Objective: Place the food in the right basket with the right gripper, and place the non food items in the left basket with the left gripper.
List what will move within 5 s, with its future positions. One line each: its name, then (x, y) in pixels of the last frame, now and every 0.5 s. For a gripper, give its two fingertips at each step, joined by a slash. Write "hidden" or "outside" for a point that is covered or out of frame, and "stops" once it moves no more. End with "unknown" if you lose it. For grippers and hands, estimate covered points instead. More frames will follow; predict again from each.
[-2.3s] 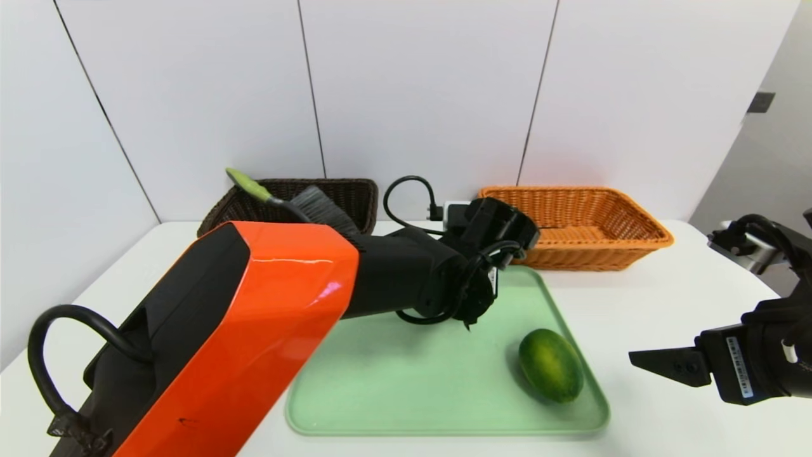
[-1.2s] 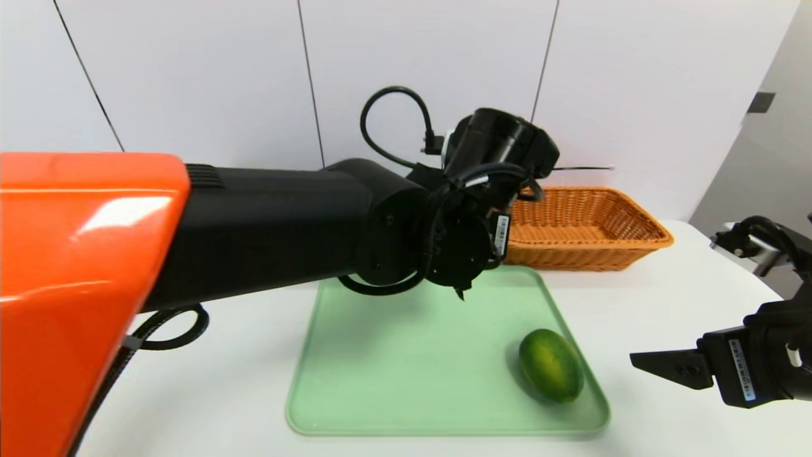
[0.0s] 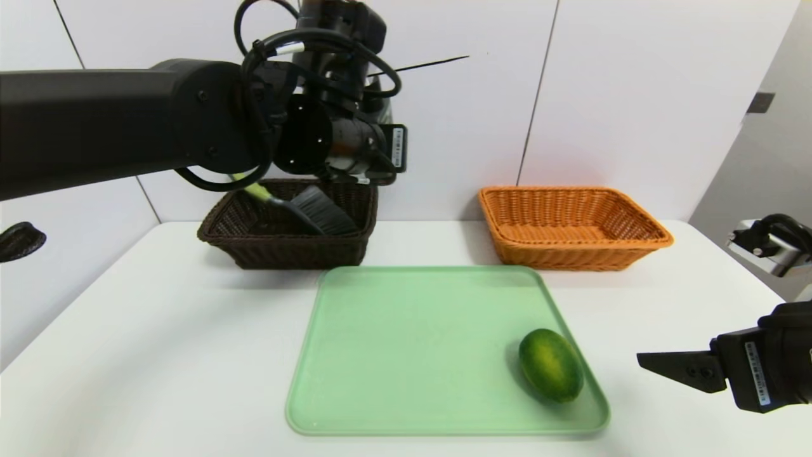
small dark green container: (370, 137) (350, 184) (336, 218) stops
robot's left gripper: (372, 151)/(394, 152) (331, 176)/(349, 176) (332, 204)/(360, 205) (310, 197)/(353, 196) (245, 146)/(304, 140) (166, 175)/(240, 164) (106, 279)/(198, 268) (97, 327)/(193, 329) (154, 304)/(235, 322) (191, 310)/(261, 336) (208, 301)/(273, 333)
robot's right gripper: (643, 362)/(713, 344) (644, 362)/(714, 344) (647, 368)/(718, 350) (647, 368)/(718, 350) (646, 366)/(716, 347) (625, 347)/(695, 333) (567, 334)/(633, 319) (528, 356)/(593, 330) (522, 364)/(585, 337) (525, 370)/(589, 345) (526, 375)/(590, 349)

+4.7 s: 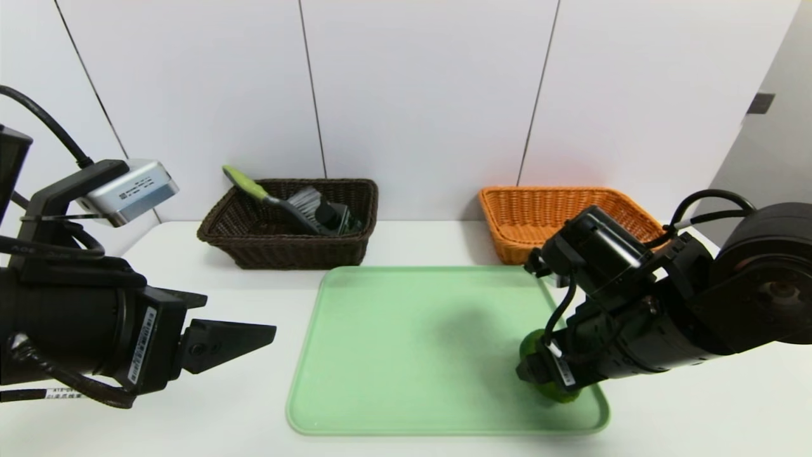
green mango: (551, 366) (551, 365) (551, 360) (553, 313) (562, 238) (564, 191) (560, 206) (566, 222) stops
robot's left gripper: (202, 303)/(269, 330) (210, 294)/(275, 325) (211, 287)/(276, 317) (210, 285)/(276, 315) (212, 281)/(277, 310) (216, 279)/(281, 308) (217, 280)/(283, 308) (217, 277)/(283, 304) (133, 251)/(219, 269) outside/(86, 298) outside
robot's right gripper: (526, 374)/(590, 349) (536, 372)/(581, 353) (540, 373)/(575, 360) (541, 315)/(578, 306) (555, 213)/(591, 213) (557, 184)/(588, 187) (546, 205)/(577, 206) (544, 202)/(588, 204) (567, 189)/(627, 191) (649, 225)/(734, 220) outside

